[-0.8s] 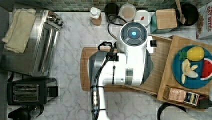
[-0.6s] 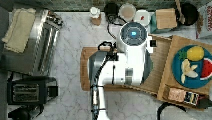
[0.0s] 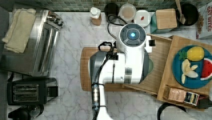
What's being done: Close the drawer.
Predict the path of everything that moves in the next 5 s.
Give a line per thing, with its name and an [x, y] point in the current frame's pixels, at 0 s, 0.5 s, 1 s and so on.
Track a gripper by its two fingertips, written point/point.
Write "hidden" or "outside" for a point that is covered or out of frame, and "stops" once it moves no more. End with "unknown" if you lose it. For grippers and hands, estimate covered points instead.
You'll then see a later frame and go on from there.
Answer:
wooden drawer: [148, 63] [148, 63] [148, 63] [148, 63] [148, 63] [148, 63] [149, 64] [153, 64] [160, 66] [175, 70] [178, 71]
small green bowl: [145, 66] [145, 66] [145, 66] [145, 66] [145, 66] [145, 66] [146, 66] [149, 67] [157, 69] hidden hidden
gripper: [126, 55]/[124, 52] [123, 50]/[120, 48] [115, 51]/[113, 50] [113, 51]/[111, 49] [116, 53]/[114, 52] [117, 54]/[115, 54] [120, 56]/[117, 55] [122, 56]/[120, 55] [131, 58]/[128, 57] [148, 63]/[146, 62] [154, 65]/[152, 64]

